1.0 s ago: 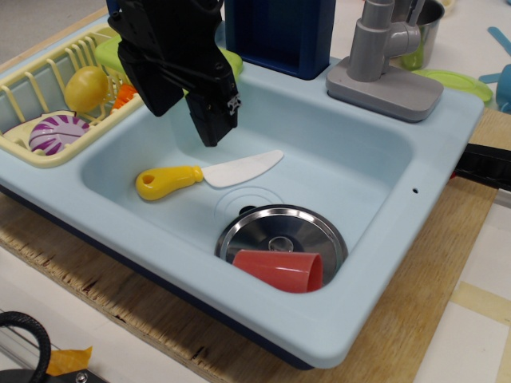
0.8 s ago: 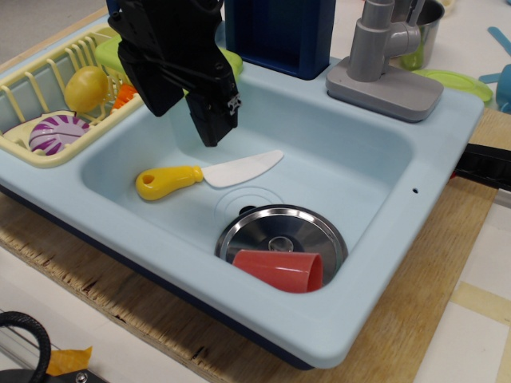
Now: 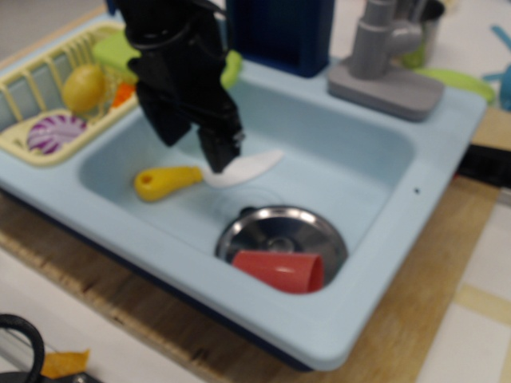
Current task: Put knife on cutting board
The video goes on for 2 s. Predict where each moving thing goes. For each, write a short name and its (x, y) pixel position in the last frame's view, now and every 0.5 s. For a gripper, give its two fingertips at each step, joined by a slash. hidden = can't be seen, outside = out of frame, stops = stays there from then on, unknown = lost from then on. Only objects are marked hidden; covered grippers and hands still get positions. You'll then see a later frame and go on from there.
toy knife with yellow handle: (207, 175) (207, 175) (208, 180) (209, 184) (210, 188)
black robot gripper: (170, 144)/(218, 172) (177, 161)/(219, 188) (177, 176)/(217, 203) (181, 183)/(210, 205) (184, 191)/(203, 206)

